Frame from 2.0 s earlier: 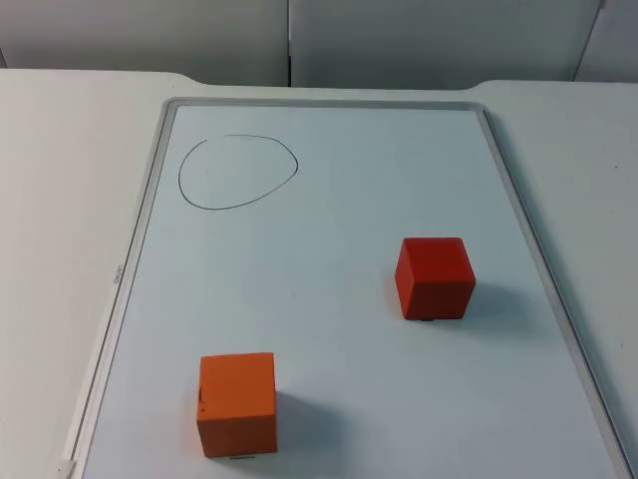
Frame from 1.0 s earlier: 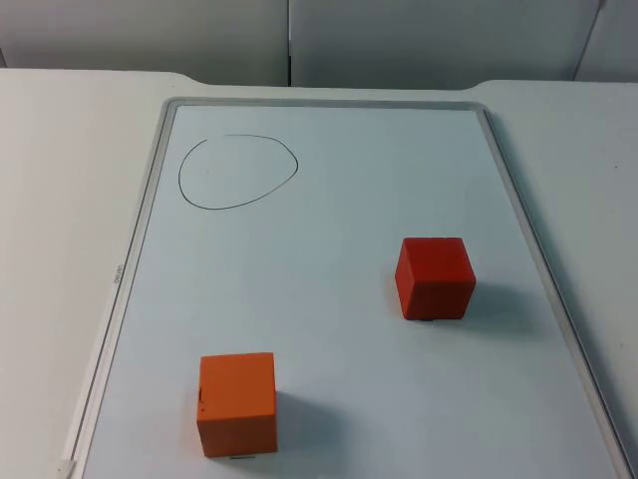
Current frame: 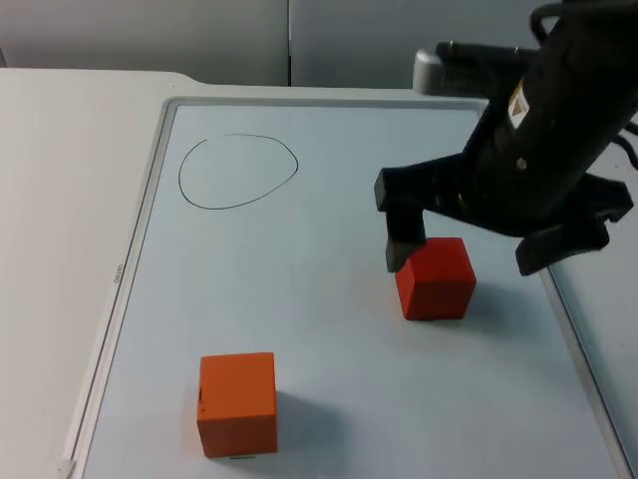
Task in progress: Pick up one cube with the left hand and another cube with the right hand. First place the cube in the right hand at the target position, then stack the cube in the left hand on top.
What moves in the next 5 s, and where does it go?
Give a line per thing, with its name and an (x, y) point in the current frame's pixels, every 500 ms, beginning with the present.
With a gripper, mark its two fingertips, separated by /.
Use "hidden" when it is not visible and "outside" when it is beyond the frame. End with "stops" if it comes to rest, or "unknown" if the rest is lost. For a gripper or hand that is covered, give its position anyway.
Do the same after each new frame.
red cube: (435, 277) (435, 277) (443, 277) (500, 163) (576, 2) hidden hidden hidden hidden hidden hidden
robot's left gripper: outside outside outside outside outside outside outside outside outside outside/(54, 16) (124, 285)/(234, 296)
robot's right gripper: (402, 264)/(504, 267) (385, 285)/(479, 290) (408, 278)/(461, 280) (427, 196)/(481, 193) outside outside stops

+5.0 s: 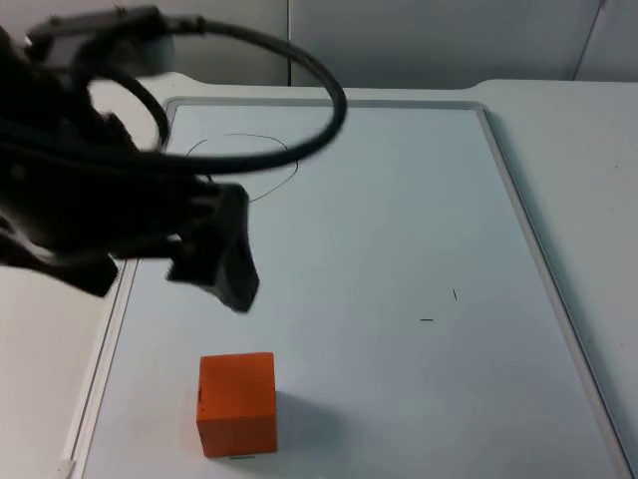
red cube: hidden hidden hidden hidden hidden hidden (576, 52) (500, 77) (373, 118) (245, 159) (241, 159)
orange cube: (237, 404) (237, 404) (233, 404) (228, 403) (199, 354) (133, 231) (66, 107) (42, 62) (45, 69) (48, 76) (52, 76)
robot's left gripper: (124, 285)/(234, 296) (190, 360)/(301, 372) (190, 388)/(297, 400) (190, 399)/(295, 411) (213, 400)/(272, 406) (223, 174)/(288, 186) outside outside/(53, 44) outside/(64, 30) outside/(68, 27) (6, 13)/(76, 25)
robot's right gripper: outside outside outside outside outside outside outside (407, 112)/(455, 93) (263, 108)/(301, 91) (219, 163)/(254, 146) (216, 169)/(250, 151)

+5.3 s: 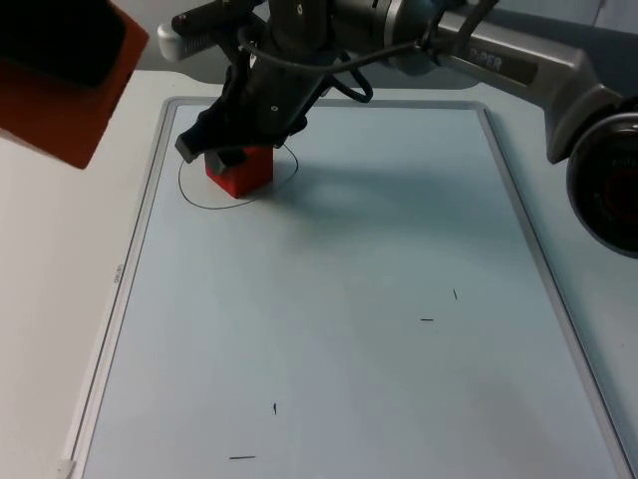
orange cube: (54, 76) (54, 76) (65, 63) (134, 76) (206, 84) (237, 85) (244, 100) (236, 107) (228, 114) (231, 114) (239, 113)
robot's left gripper: (8, 12)/(78, 23) (8, 12)/(78, 23) (6, 10)/(75, 22) (139, 55)/(205, 81) (211, 42)/(260, 67) (236, 83)/(275, 103) (262, 98)/(297, 117) (223, 98)/(257, 115) (226, 113)/(259, 128) (229, 108)/(262, 123) (232, 103)/(275, 122)
robot's right gripper: (215, 168)/(249, 151) (203, 167)/(248, 145) (182, 69)/(243, 46) outside stops

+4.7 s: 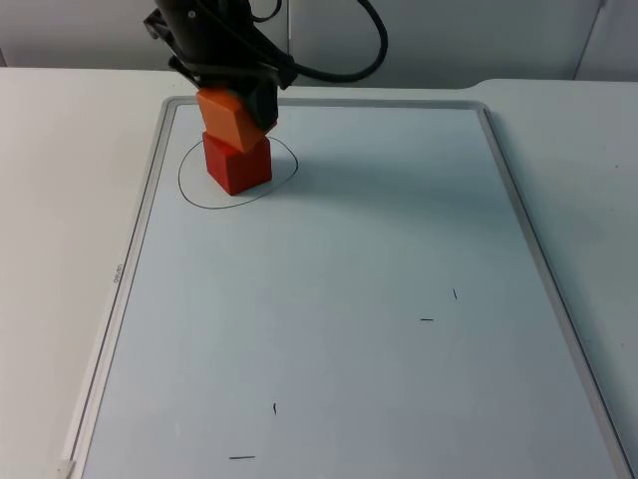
robot's left gripper: (236, 107)/(269, 121) (232, 102)/(276, 121) (238, 29)/(286, 45) outside stops

